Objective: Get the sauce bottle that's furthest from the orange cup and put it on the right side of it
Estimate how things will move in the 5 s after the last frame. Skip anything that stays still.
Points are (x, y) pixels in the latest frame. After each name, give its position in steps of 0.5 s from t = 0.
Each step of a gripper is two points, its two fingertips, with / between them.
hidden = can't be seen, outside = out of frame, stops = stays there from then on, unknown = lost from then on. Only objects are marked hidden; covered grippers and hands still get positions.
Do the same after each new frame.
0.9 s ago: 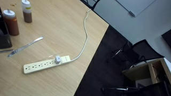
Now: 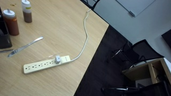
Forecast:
brown sauce bottle with yellow label: (27, 11) (27, 11) (27, 11) (27, 11) (27, 11) (27, 11) (27, 11) (27, 11) (27, 11) (28, 11) (30, 9)
black robot gripper: outside outside outside outside outside (9, 0)/(25, 2) (13, 0)/(29, 5) (17, 2)/(34, 9) (19, 4)/(36, 11) (21, 5)/(36, 12) (25, 4)/(36, 9)

